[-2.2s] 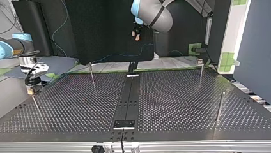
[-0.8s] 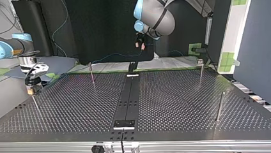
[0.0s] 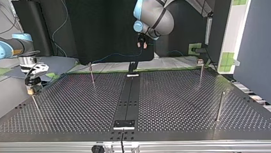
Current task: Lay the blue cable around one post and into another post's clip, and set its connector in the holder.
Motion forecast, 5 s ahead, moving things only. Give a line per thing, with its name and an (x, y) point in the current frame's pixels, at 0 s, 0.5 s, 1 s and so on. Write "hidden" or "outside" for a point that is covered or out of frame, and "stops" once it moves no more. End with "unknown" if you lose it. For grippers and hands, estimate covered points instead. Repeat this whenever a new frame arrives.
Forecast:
blue cable: (126, 55) (126, 55) (126, 55) (126, 56) (126, 56) (127, 55) (127, 54) (125, 52) (124, 49) (124, 48) (126, 52)
robot's left gripper: (141, 45) (144, 44) (142, 44) (143, 44) (144, 47) (147, 44) (143, 46) (134, 44) (129, 39) (134, 39) (134, 45)

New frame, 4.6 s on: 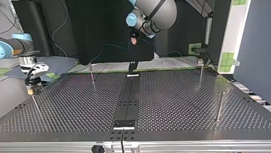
blue cable: (124, 48) (126, 53) (127, 58) (130, 61) (132, 64) (134, 68) (135, 71) (139, 76) (143, 81) (148, 83) (149, 80)
robot's left gripper: (134, 40) (134, 47) (137, 54) (146, 62) (150, 69) (152, 70) (151, 82) (156, 86) (170, 91) (179, 91) (182, 85)

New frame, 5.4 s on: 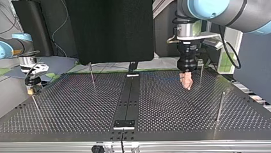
blue cable: (148, 75) (146, 68) (145, 67) (150, 75) (154, 76) (156, 76) (158, 76) (160, 78) (160, 79) (161, 81) (161, 82)
robot's left gripper: (186, 78) (191, 69) (188, 70) (193, 79) (206, 85) (221, 89) (232, 91) (234, 96) (233, 98) (239, 103) (239, 104)

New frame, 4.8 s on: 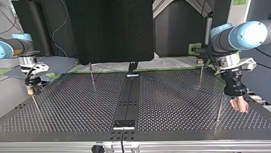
robot's left gripper: (238, 103) (237, 104) (242, 106) (237, 103) (236, 103) (226, 100) (225, 98) (225, 96) (224, 93) (221, 87) (221, 80)

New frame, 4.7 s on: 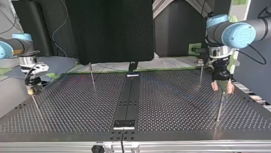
robot's left gripper: (221, 85) (222, 78) (242, 84) (236, 83) (233, 84) (225, 87) stops

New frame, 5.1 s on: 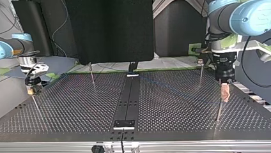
robot's left gripper: (225, 87) (225, 87) (224, 87) (220, 83) (198, 72) (182, 61) (173, 48) (159, 42) (145, 35) (140, 29) (141, 29)

